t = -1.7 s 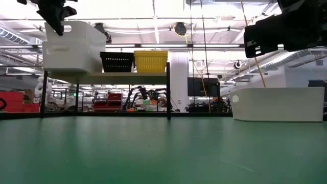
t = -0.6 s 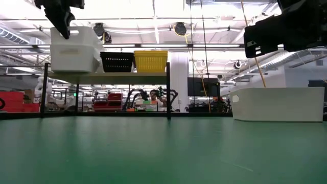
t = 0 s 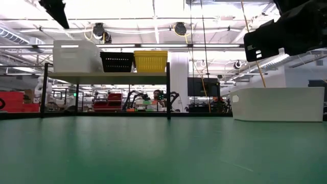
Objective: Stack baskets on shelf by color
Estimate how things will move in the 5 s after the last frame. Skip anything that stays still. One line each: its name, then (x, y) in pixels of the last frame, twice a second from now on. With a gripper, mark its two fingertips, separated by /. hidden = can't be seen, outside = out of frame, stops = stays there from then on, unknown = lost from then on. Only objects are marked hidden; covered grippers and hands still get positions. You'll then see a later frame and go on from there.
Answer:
white plastic basket: (277, 104) (277, 104) (277, 104) (277, 104) (279, 100) (272, 87) (245, 86) (238, 95) (209, 88) (180, 80) (147, 45)
left gripper: (67, 29)/(69, 28) (70, 21)/(74, 18) (87, 36)/(90, 33) (91, 51)/(94, 48) (90, 70)/(93, 67) (96, 66)/(99, 63) (145, 18)/(148, 14) (181, 51)/(184, 48) (167, 58)/(171, 53) (152, 64)/(157, 59) outside
right gripper: (247, 39)/(246, 35) (234, 22)/(234, 18) (249, 61)/(254, 38) (256, 87)/(254, 79) (262, 91)/(259, 86) (269, 68)/(266, 64) (270, 71)/(258, 62) (257, 20)/(244, 17) (259, 16)/(247, 14) (262, 12)/(249, 10) (262, 8)/(249, 7)

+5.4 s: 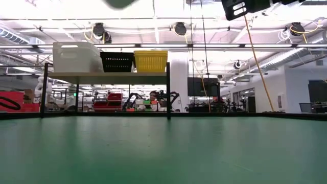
white plastic basket: (120, 1) (95, 1) (86, 7) (75, 14) (78, 28) (84, 43) (83, 36) (82, 33) (82, 38) (79, 39) (79, 39)
left gripper: outside outside outside (61, 13)/(63, 10) (66, 24)/(69, 21) (73, 38)/(76, 35) (73, 28)/(75, 26) (71, 24)/(74, 22) (70, 30)/(72, 27) (68, 29)/(70, 27) (70, 22)/(74, 18)
right gripper: (261, 6)/(248, 5) (259, 6)/(247, 5) (257, 8)/(245, 6) (254, 10)/(242, 8) (253, 12)/(242, 10) (253, 14)/(242, 12) (255, 19)/(244, 16) (256, 21)/(244, 18) (255, 20)/(244, 17) (253, 18)/(243, 16) (212, 11)/(210, 7)

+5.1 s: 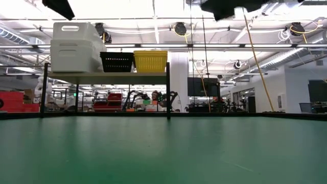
white plastic basket: (79, 39) (77, 48) stops
left gripper: (71, 20)/(75, 16) (99, 3)/(102, 2) (95, 15)/(97, 13) (91, 27)/(93, 24) (87, 39)/(89, 36) (84, 45)/(86, 42) (82, 51)/(83, 48) (79, 57)/(81, 54) (80, 60)/(82, 57) stops
right gripper: (201, 9)/(201, 5) outside outside outside (258, 35)/(258, 31) (256, 34)/(257, 31) (255, 34)/(255, 30) (253, 34)/(254, 31) (253, 37)/(254, 34) stops

